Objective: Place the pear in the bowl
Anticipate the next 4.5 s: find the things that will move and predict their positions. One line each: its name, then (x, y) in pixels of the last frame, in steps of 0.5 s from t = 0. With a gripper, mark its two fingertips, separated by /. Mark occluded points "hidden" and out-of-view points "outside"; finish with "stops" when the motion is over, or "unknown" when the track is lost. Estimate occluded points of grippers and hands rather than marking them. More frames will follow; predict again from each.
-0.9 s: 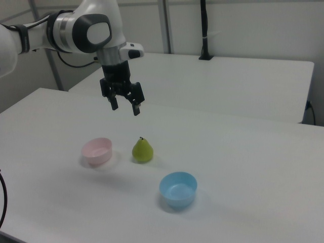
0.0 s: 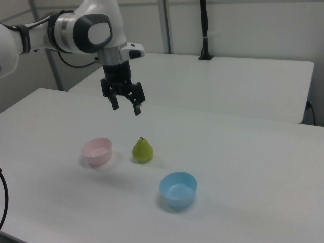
green pear: (143, 151) (143, 151) (143, 151) (143, 150) (134, 142) (114, 122) (104, 128) (98, 141) (96, 147) (96, 148)
gripper: (138, 114)/(118, 110) (146, 134)/(126, 131) (148, 146)/(129, 143) (147, 150)/(133, 148) (150, 142)/(135, 140) (125, 120)/(111, 118) (103, 126)/(88, 125) (103, 142)/(86, 141) (107, 130)/(88, 128) (125, 110)/(106, 106)

